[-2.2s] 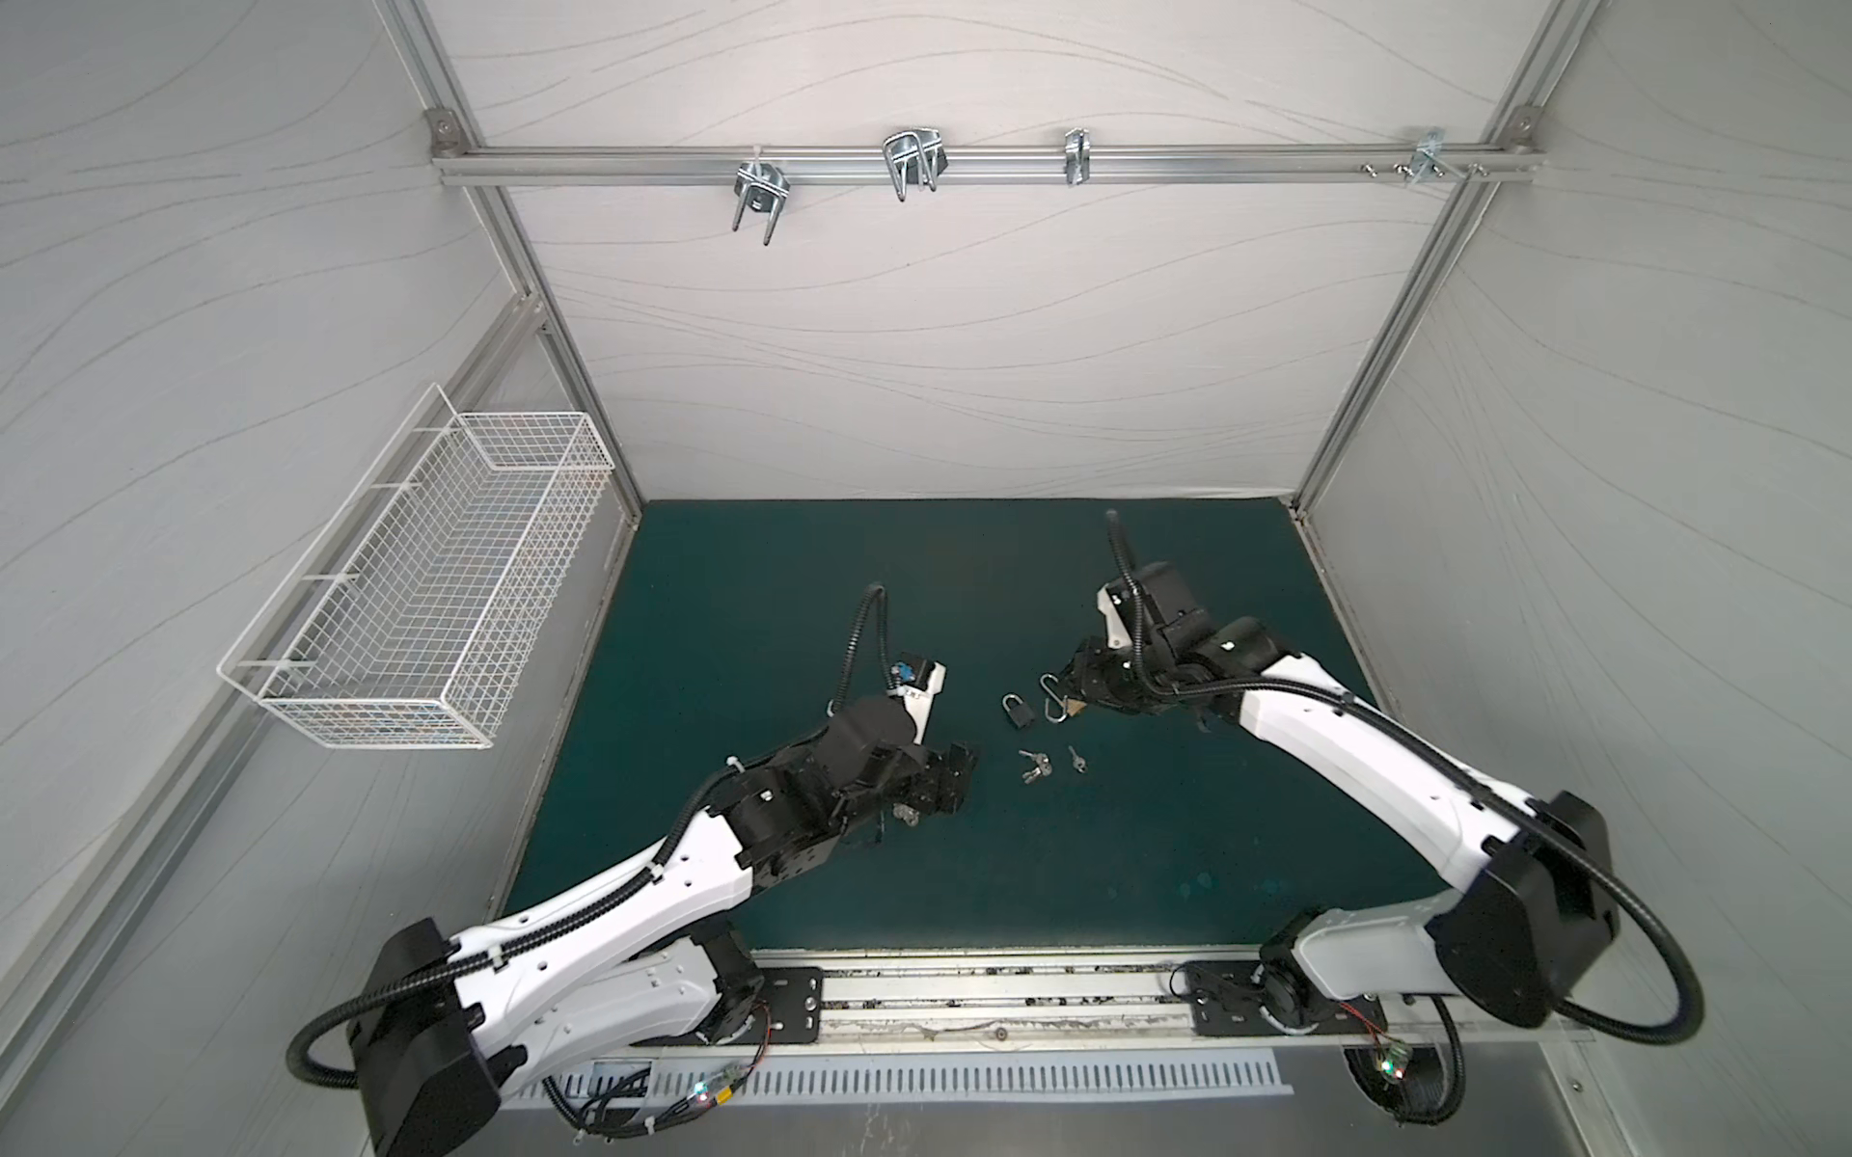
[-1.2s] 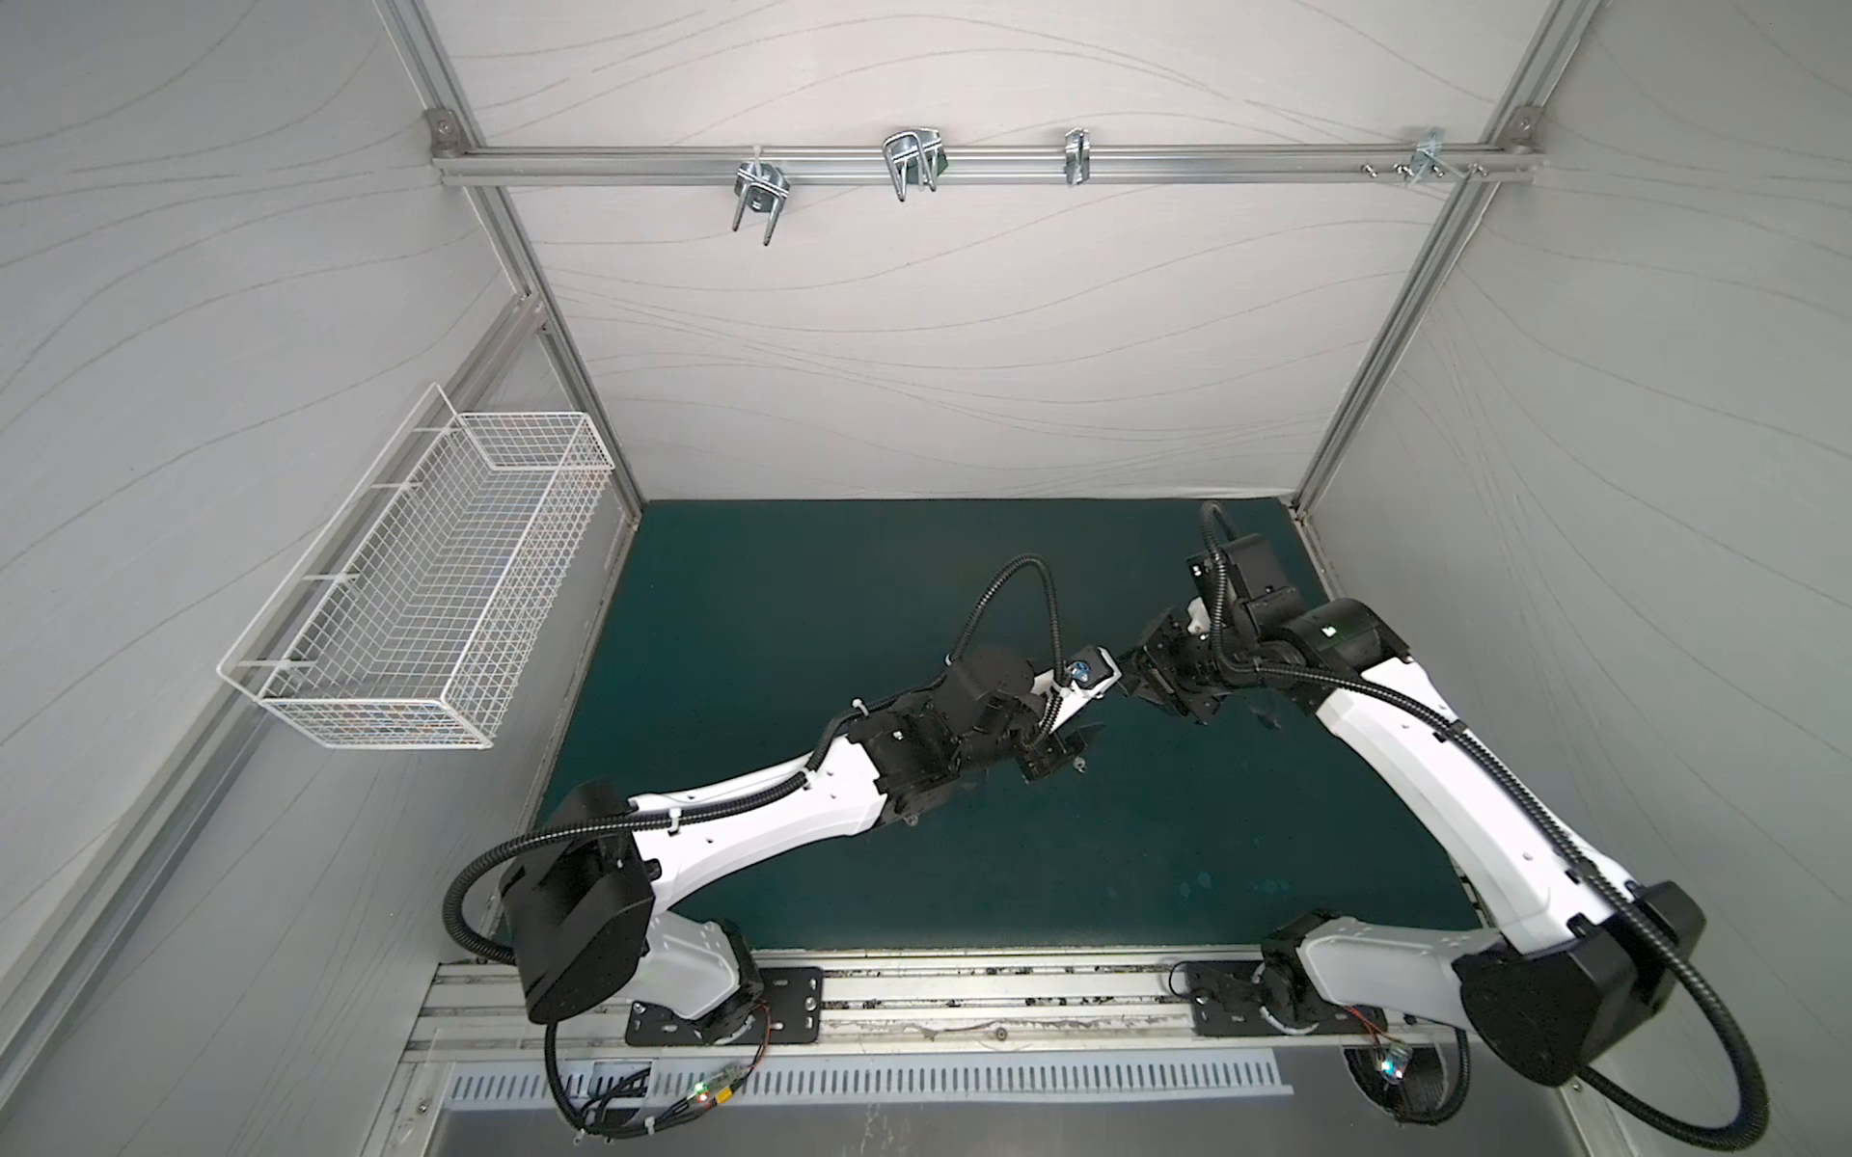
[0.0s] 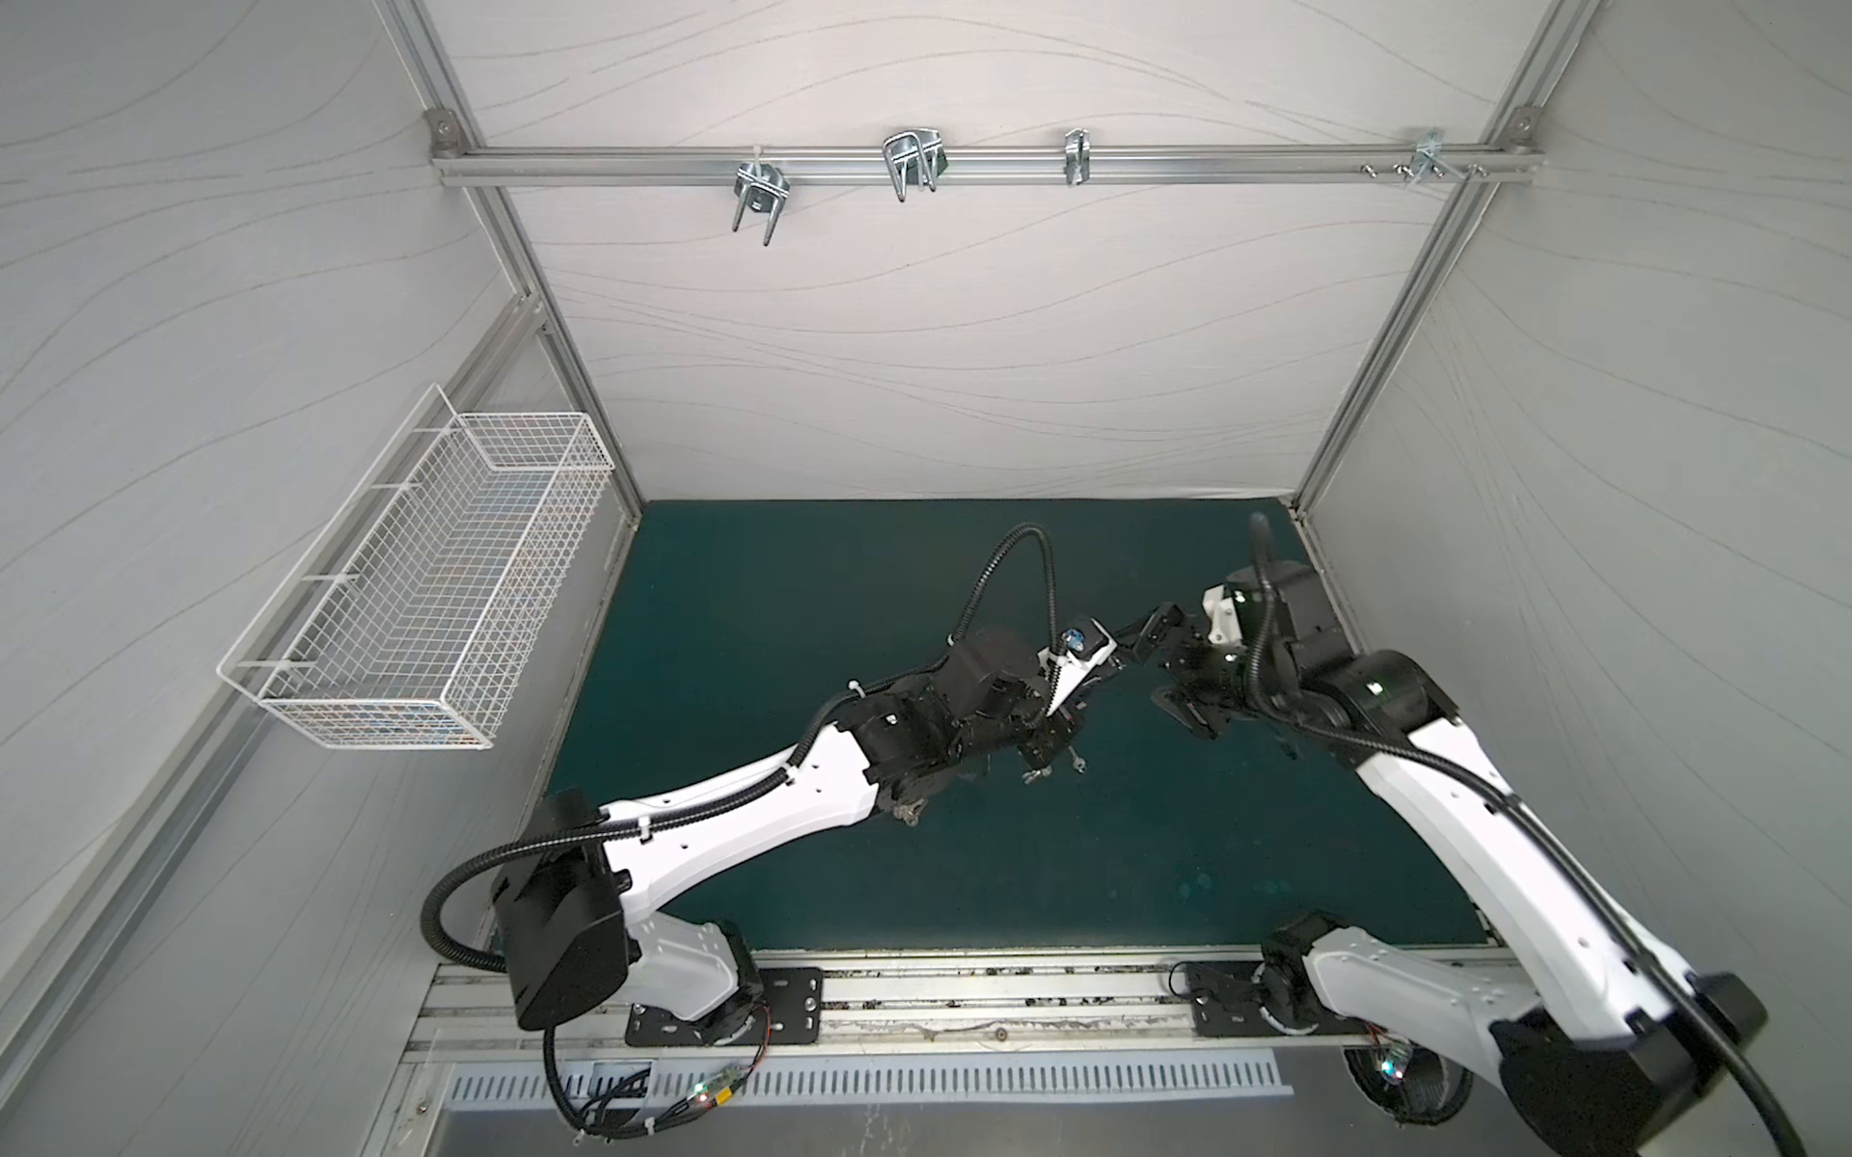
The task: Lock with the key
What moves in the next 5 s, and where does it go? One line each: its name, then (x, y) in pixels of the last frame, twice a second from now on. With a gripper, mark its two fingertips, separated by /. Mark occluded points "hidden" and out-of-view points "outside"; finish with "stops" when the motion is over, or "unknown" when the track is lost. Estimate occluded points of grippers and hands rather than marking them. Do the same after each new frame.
black padlock: (1160, 619) (1062, 657) (1048, 654) (1033, 652) (1021, 657) stops
left gripper: (1143, 625)/(1149, 636) (1045, 662)/(1047, 671) (1028, 659)/(1029, 667) (1011, 655)/(1011, 664) stops
right gripper: (1166, 651)/(1157, 697) (1169, 628)/(1126, 651) (1112, 624)/(1088, 670) (1056, 620)/(1051, 689) (1026, 629)/(1026, 687) (1013, 651)/(1013, 674) stops

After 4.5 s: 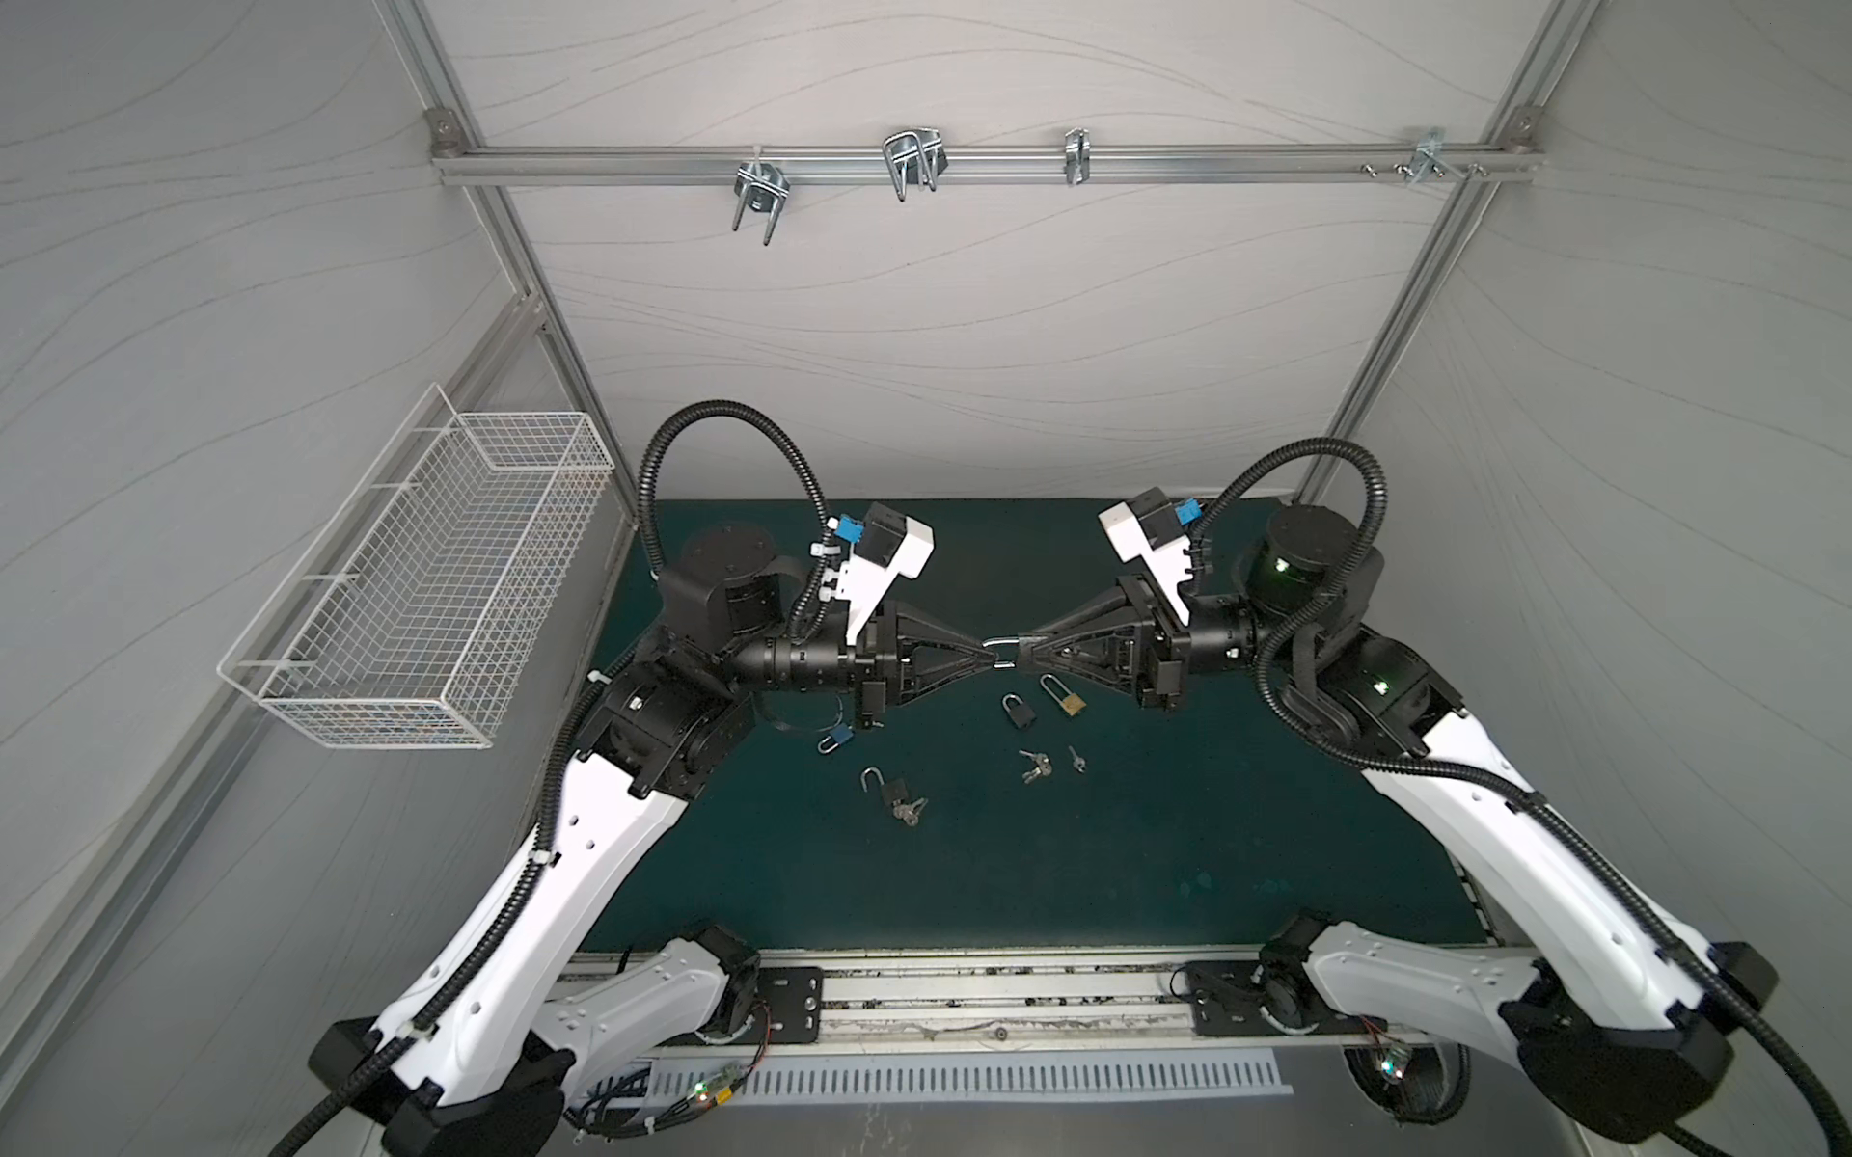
black padlock: (1007, 651) (1014, 655) (1021, 657) (1016, 644) (1016, 642) (1016, 645) (1004, 646) (963, 632) (918, 658) (888, 712) (863, 705)
small silver key: hidden hidden hidden (1047, 642) (1047, 642) (1047, 645) (1048, 649) (1069, 655) (1092, 689) (1049, 749) (1001, 785)
left gripper: (990, 648)/(990, 659) (999, 652)/(999, 664) (1006, 651)/(1006, 663) (997, 641)/(997, 652) (995, 639)/(995, 651) (995, 642)/(995, 653) (985, 643)/(985, 655) (949, 632)/(952, 643) (907, 658)/(912, 668) (879, 710)/(883, 721) (854, 705)/(857, 716)
right gripper: (1013, 639)/(1013, 662) (1015, 644)/(1017, 665) (1021, 645)/(1023, 665) (1052, 620)/(1049, 655) (1046, 629)/(1046, 649) (1045, 636)/(1045, 648) (1054, 643)/(1054, 652) (1077, 651)/(1077, 660) (1101, 686)/(1101, 695) (1060, 749)/(1060, 757) (1008, 783)/(1008, 792)

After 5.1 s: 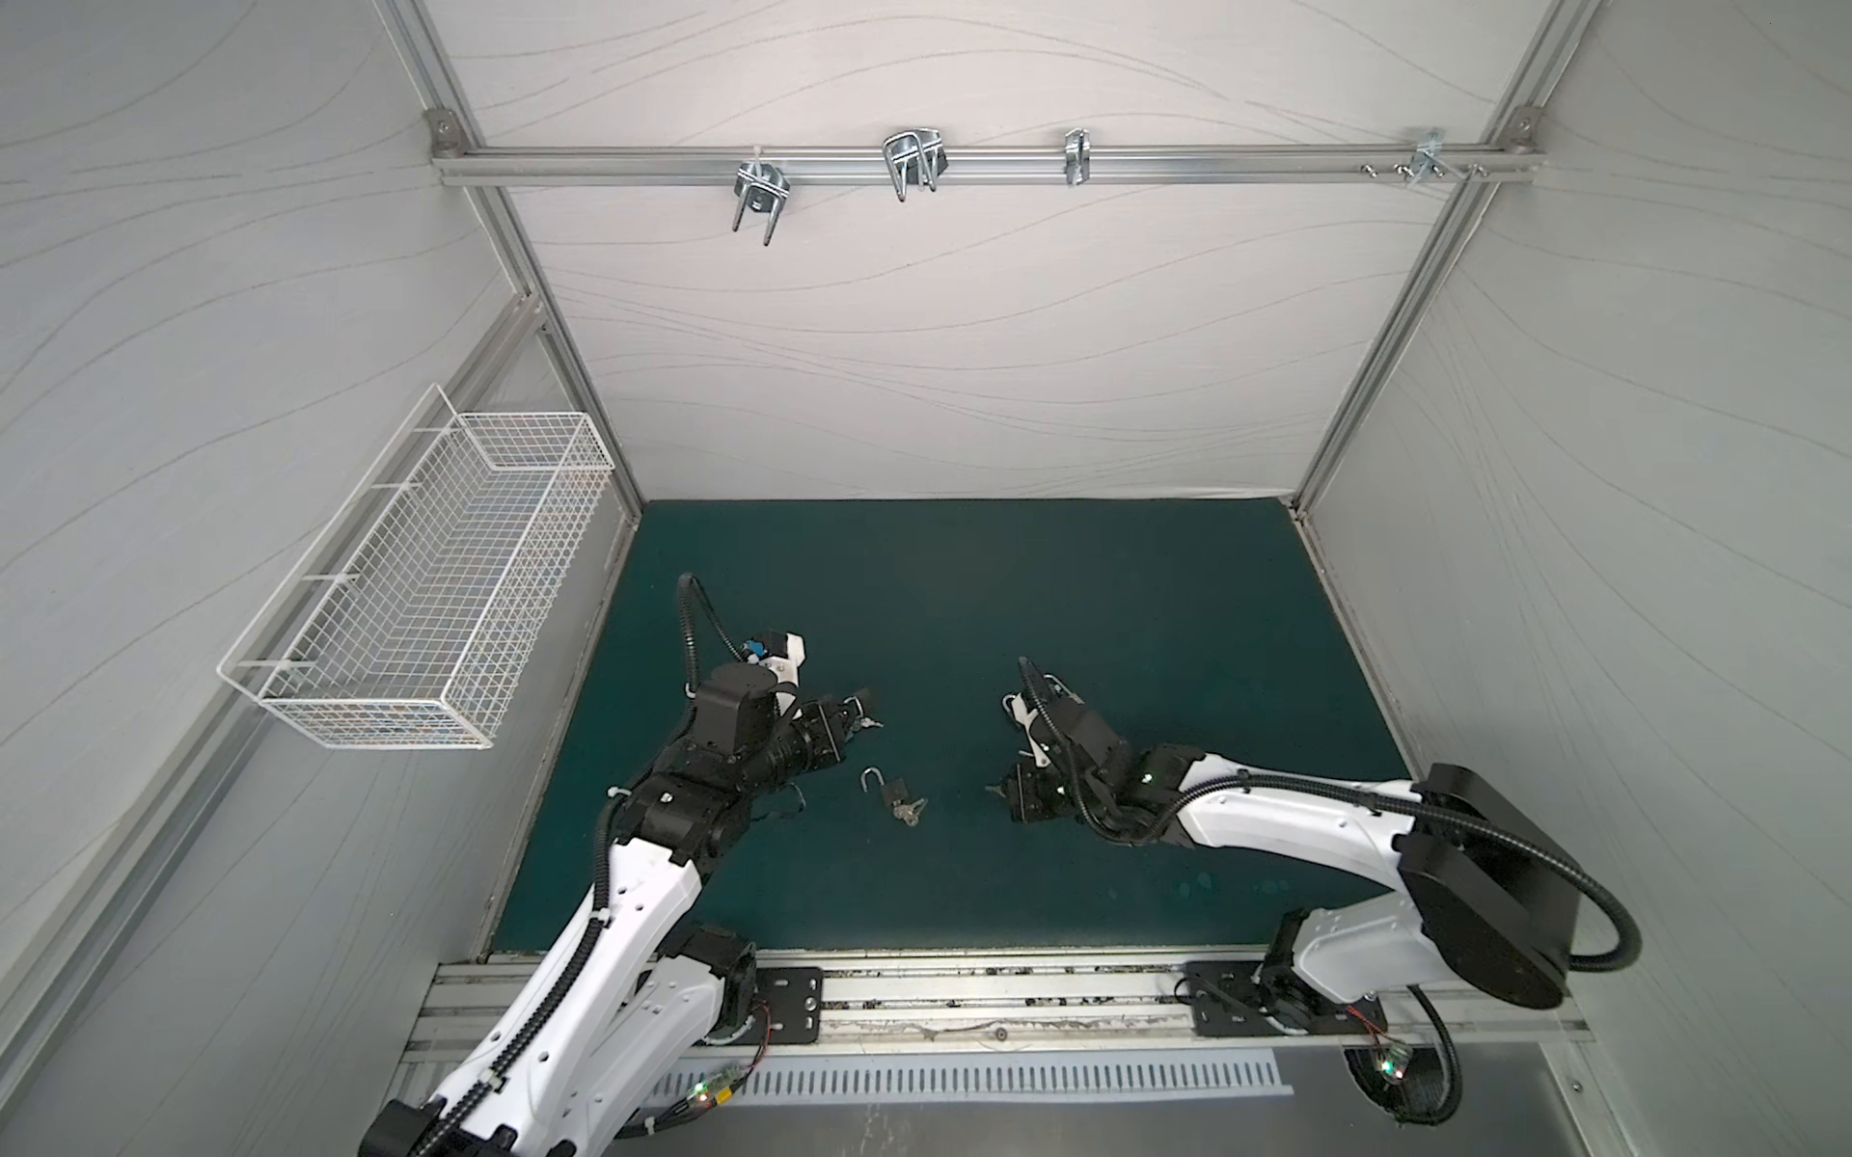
black padlock: (860, 703) (868, 712) (873, 711) (886, 706) (933, 701) (995, 705) (1006, 711) (1012, 714) (1011, 714) (1003, 723) (990, 740)
left gripper: (851, 703)/(854, 714) (860, 709)/(862, 720) (864, 708)/(867, 719) (876, 703)/(879, 715) (918, 698)/(920, 709) (978, 702)/(978, 713) (989, 708)/(989, 719) (994, 709)/(994, 725) (991, 703)/(989, 731) (951, 705)/(949, 739) (871, 719)/(873, 751)
right gripper: (1001, 787)/(1001, 795) (987, 767)/(987, 775) (995, 764)/(994, 778) (1005, 754)/(1007, 786) (1015, 725)/(1020, 775) (1035, 721)/(1015, 769) (1019, 711)/(1012, 746) (1009, 706)/(1010, 730) (1008, 708)/(1010, 726) (1002, 717)/(1002, 732) (990, 732)/(983, 746)

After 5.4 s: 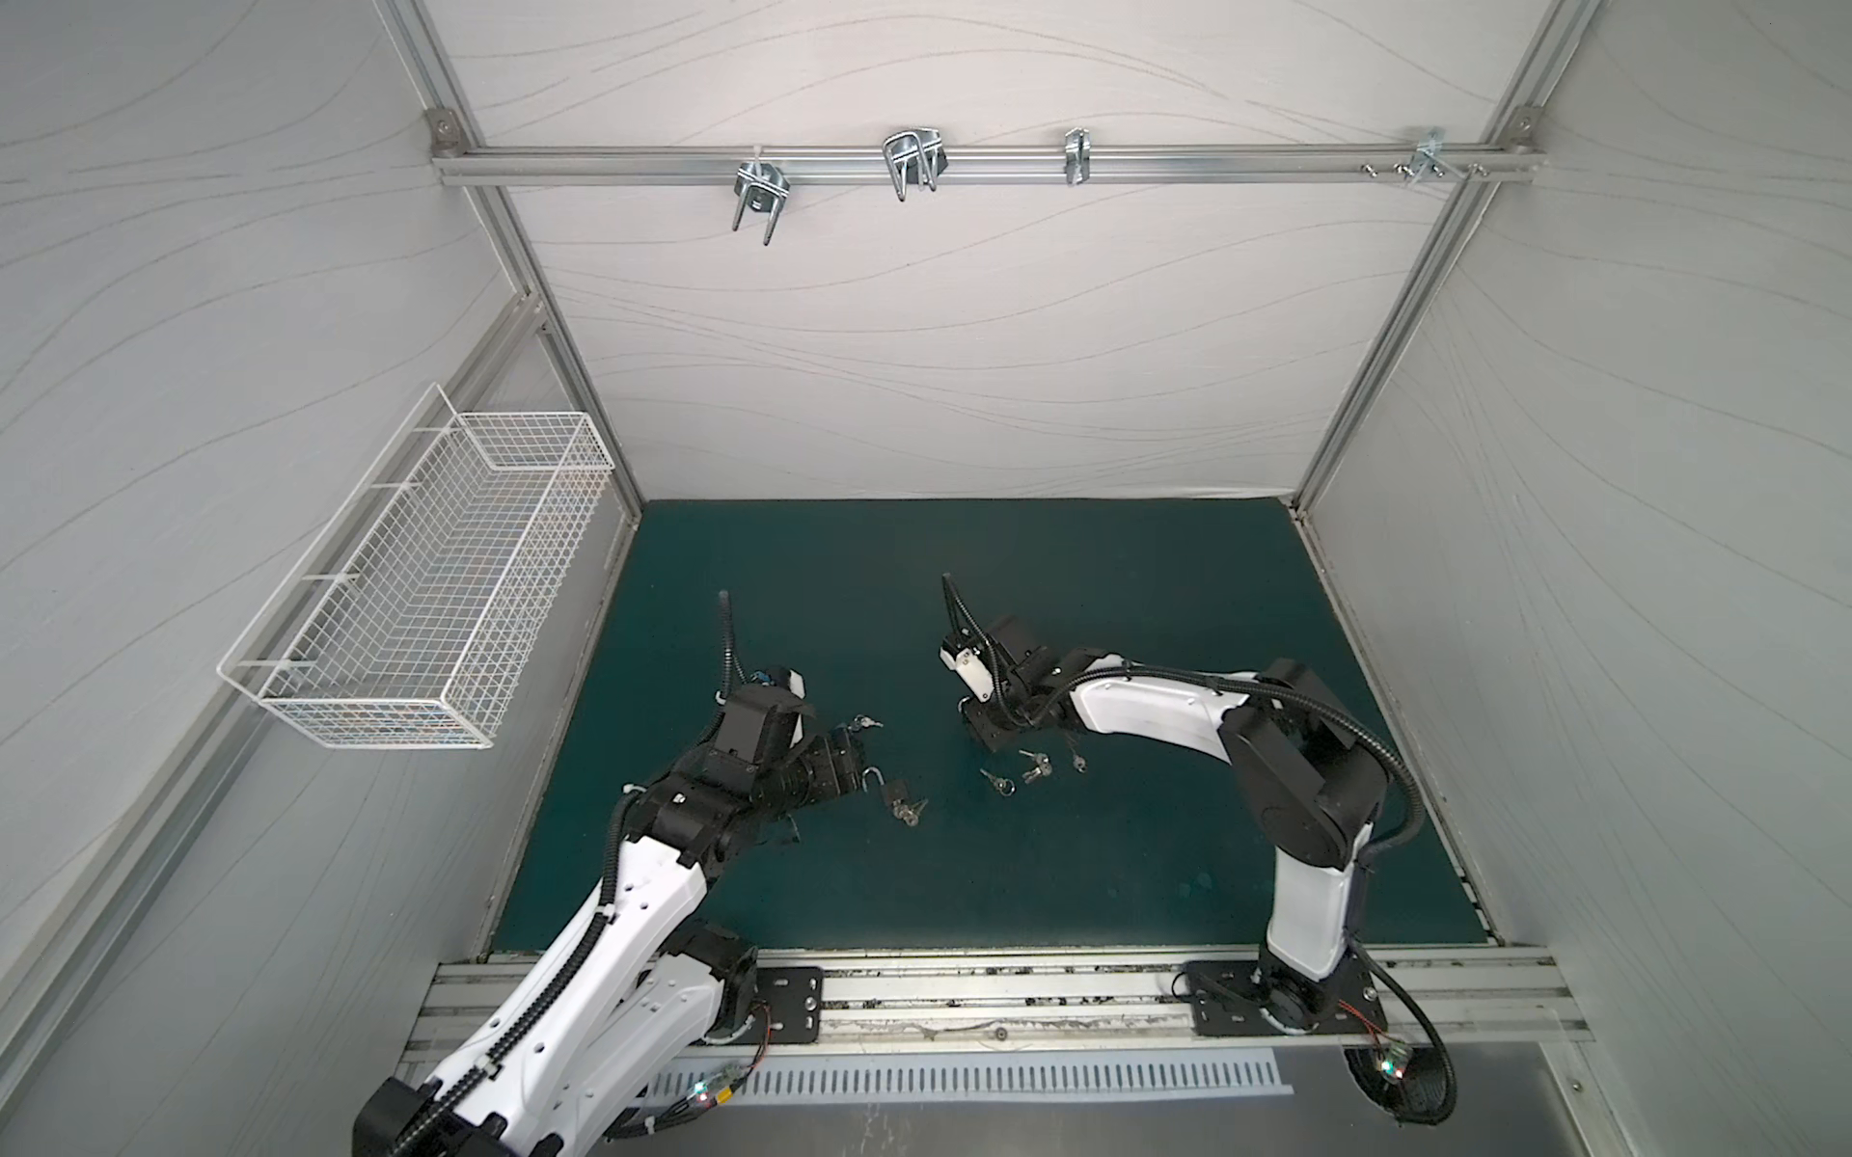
black padlock: (883, 787) (883, 787) (883, 787) (883, 787) (883, 787) hidden hidden hidden (934, 746) (953, 730) (956, 714)
bunch of keys on a ring: (909, 810) (909, 810) (909, 810) (909, 810) (909, 810) hidden hidden hidden hidden (987, 758) (988, 740)
left gripper: (860, 738)/(868, 769) (862, 738)/(871, 769) (870, 732)/(879, 767) (858, 729)/(872, 762) (781, 716)/(803, 751) (768, 714)/(791, 749) (767, 714)/(790, 749) (809, 695)/(817, 730) (862, 684)/(858, 718) (941, 705)/(936, 730) (943, 702)/(944, 713)
right gripper: (978, 720)/(969, 735) (981, 723)/(969, 738) (978, 721)/(959, 740) (956, 733)/(938, 756) (897, 757)/(877, 788) (886, 774)/(868, 799) (888, 784)/(877, 798) (917, 761)/(909, 776) (945, 740)/(939, 754) (964, 724)/(959, 739) (976, 708)/(970, 728)

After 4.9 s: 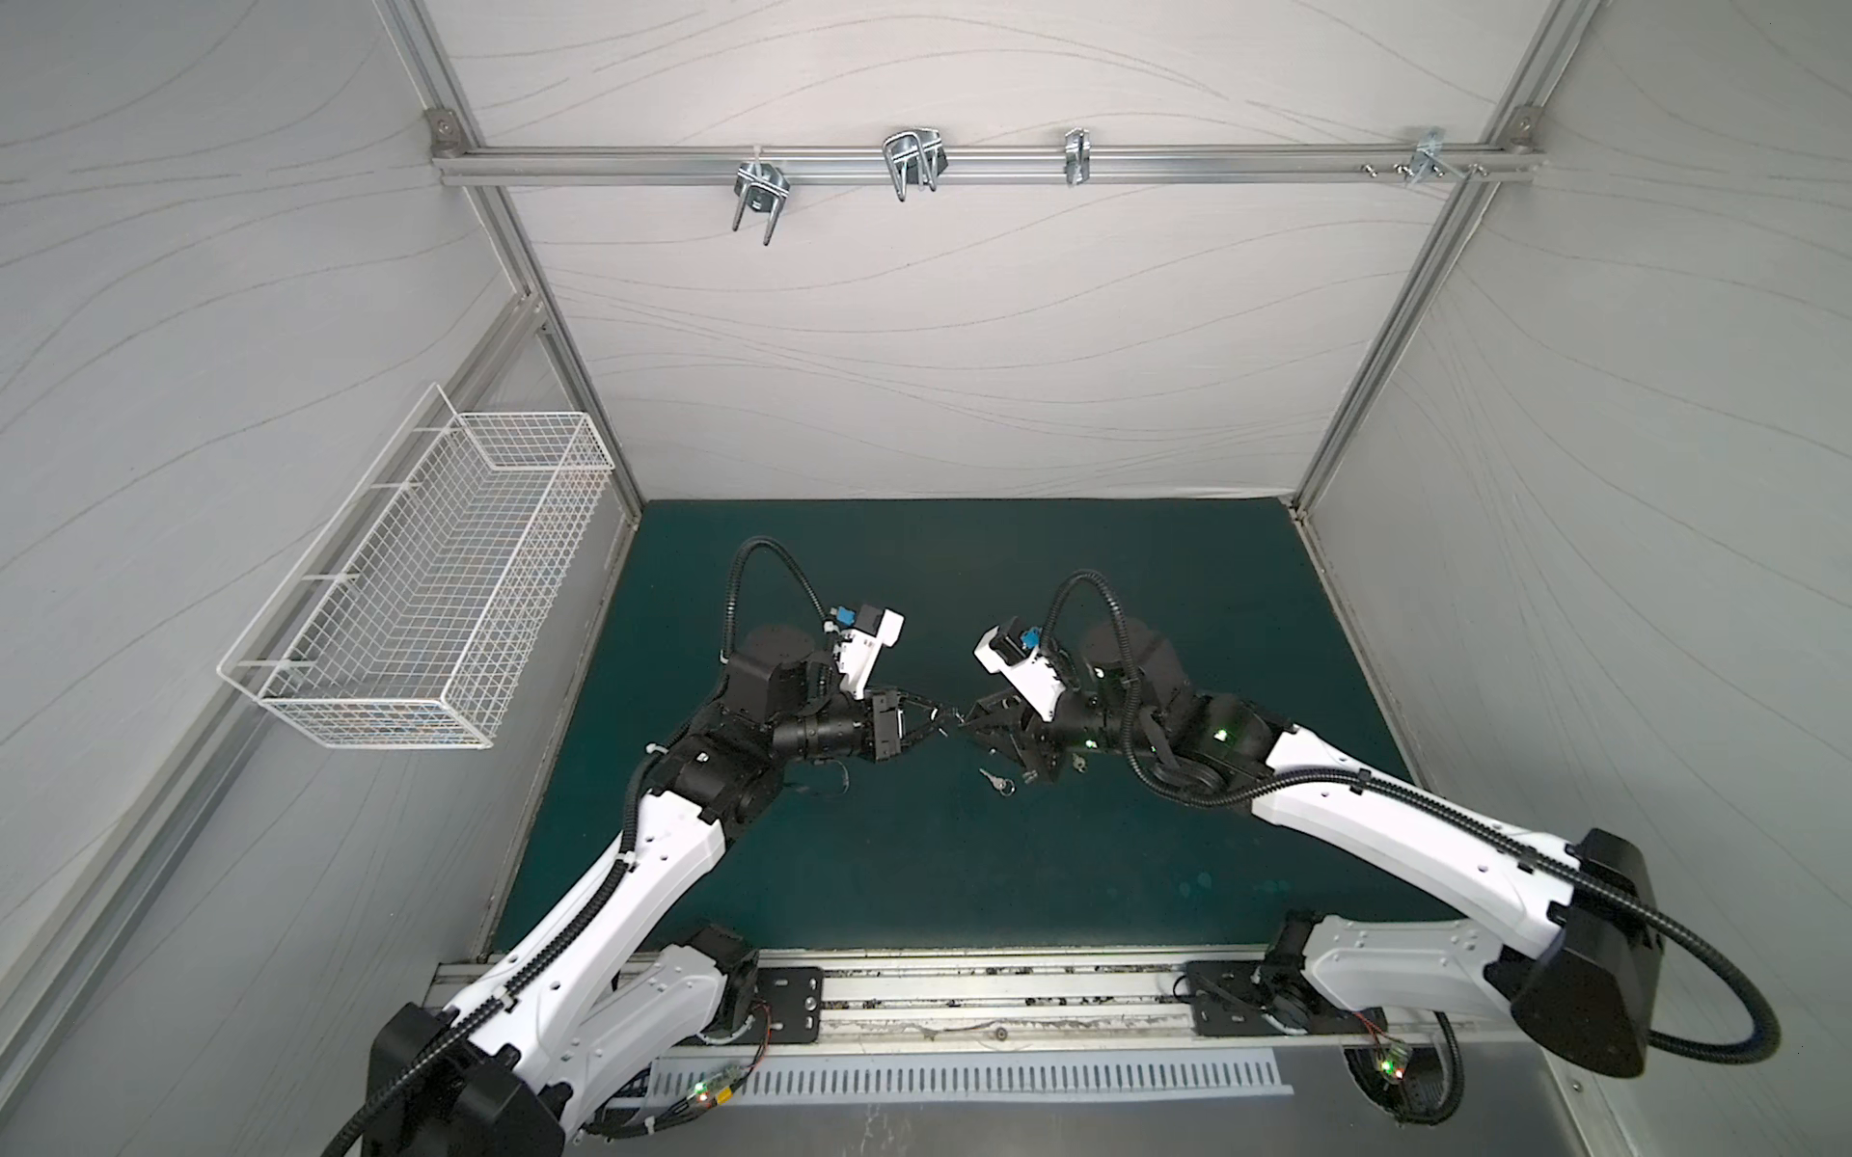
black padlock: (955, 723) (960, 677) (966, 631) (981, 618) (996, 611) (1001, 611) (1001, 613) (1001, 613) (1004, 616) (1002, 610) (1004, 601)
bunch of keys on a ring: (987, 749) (991, 706) (995, 662) (1014, 648) (1029, 640) (1033, 642) hidden hidden hidden hidden (1037, 643)
left gripper: (943, 712)/(943, 723) (943, 663)/(945, 673) (943, 614)/(946, 623) (960, 598)/(963, 607) (974, 592)/(977, 601) (978, 592)/(981, 601) (978, 593)/(981, 602) (978, 593)/(981, 602) (981, 598)/(984, 607) (977, 593)/(980, 604) (981, 583)/(983, 595)
right gripper: (967, 717)/(964, 732) (1014, 673)/(997, 713) (1061, 628)/(1029, 695) (1044, 588)/(1026, 655) (1019, 585)/(1007, 645) (1001, 597)/(991, 633) (995, 603)/(987, 625) stops

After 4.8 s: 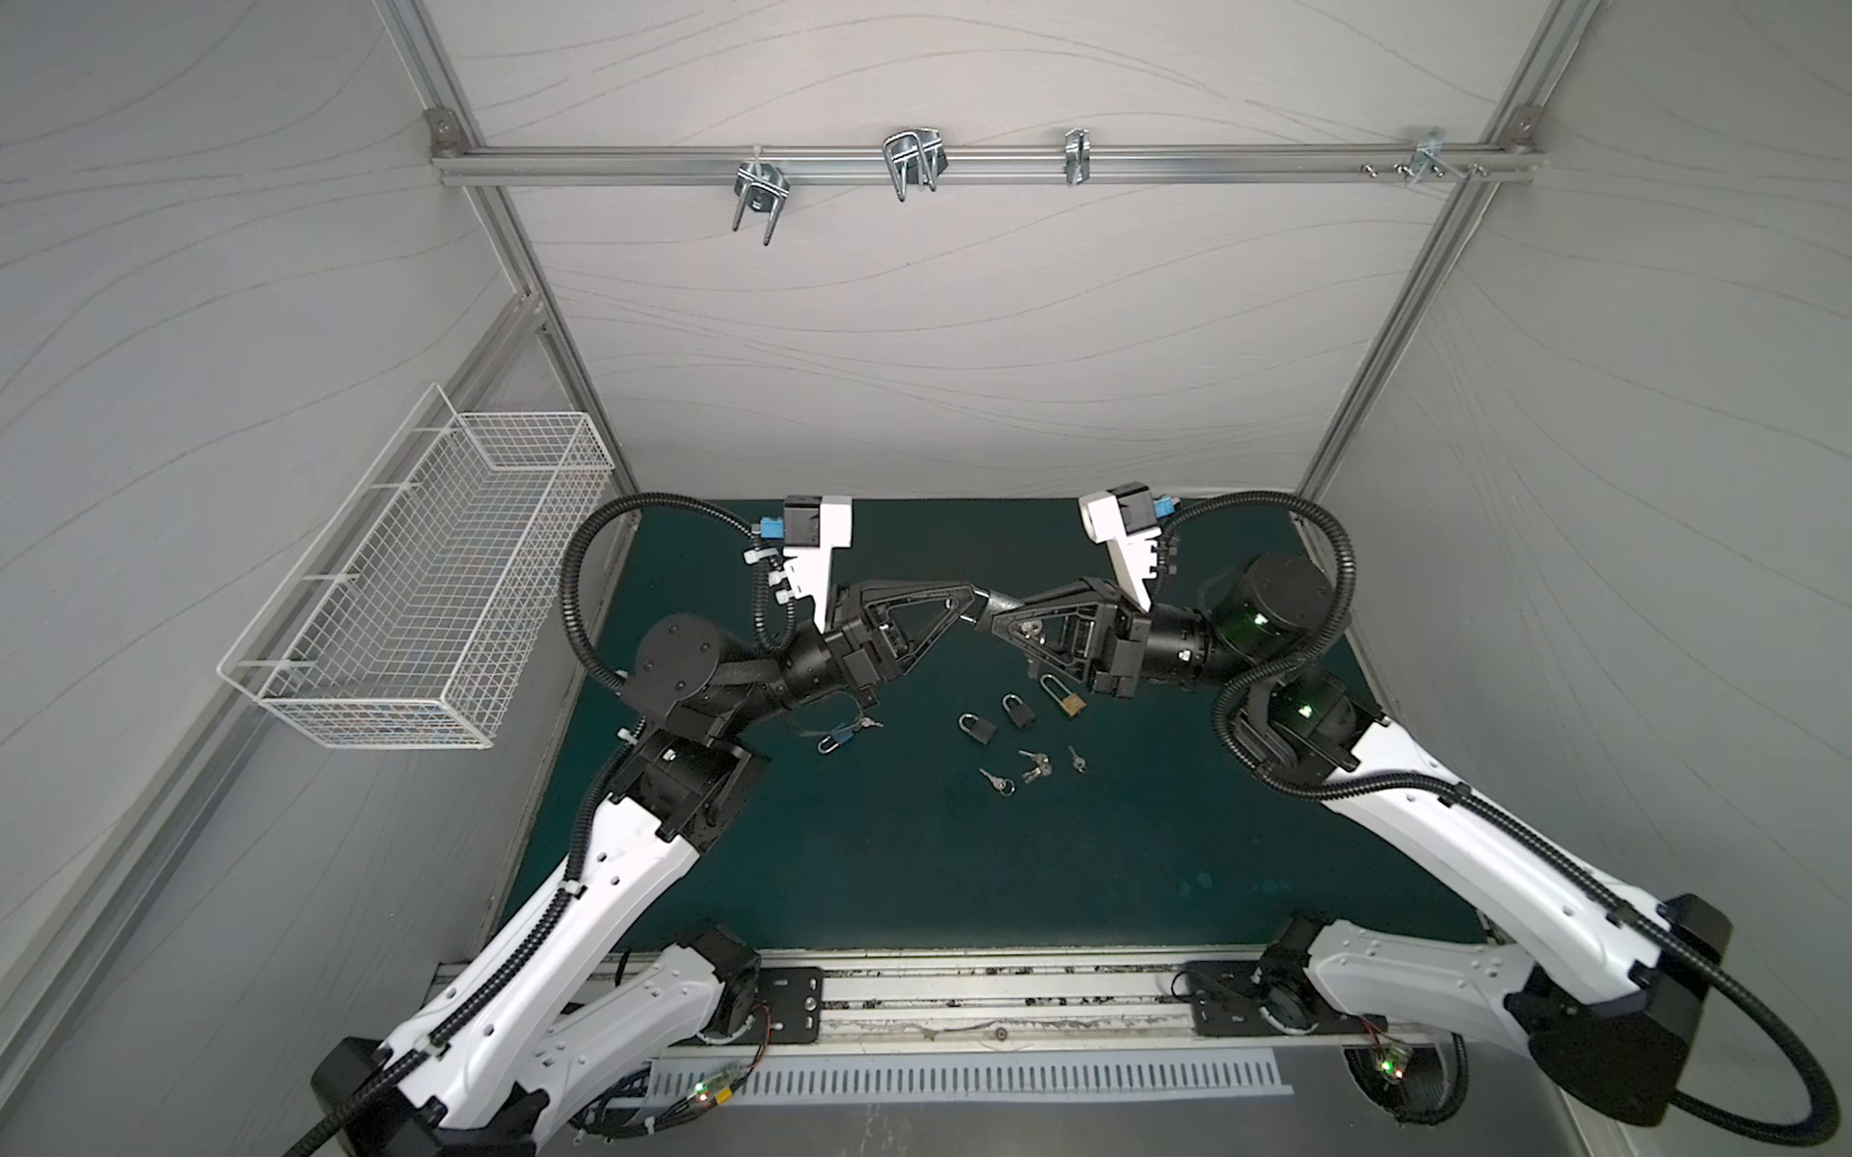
black padlock: (1001, 607) (1007, 593) (1042, 570) (1013, 592) (978, 620) (982, 624) (986, 622) (989, 625) (988, 625) (975, 614) (952, 616)
bunch of keys on a ring: (1033, 648) (1042, 636) (1074, 616) (1048, 636) (1012, 658) (1017, 667) (1021, 663) (1022, 665) (1024, 665) (1027, 664) (1042, 674)
left gripper: (975, 590)/(978, 602) (987, 576)/(990, 587) (1022, 552)/(1024, 564) (996, 575)/(998, 585) (963, 603)/(966, 611) (968, 607)/(971, 616) (974, 605)/(977, 614) (977, 605)/(980, 613) (976, 605)/(979, 613) (961, 594)/(963, 602) (940, 599)/(943, 607)
right gripper: (998, 607)/(992, 622) (1001, 593)/(995, 607) (1036, 573)/(1027, 584) (1037, 590)/(1026, 614) (1039, 612)/(1024, 649) (1023, 615)/(1015, 646) (1020, 623)/(1013, 641) (1019, 630)/(1014, 641) (1021, 634)/(1017, 643) (1029, 641)/(1026, 649) (1042, 651)/(1039, 659)

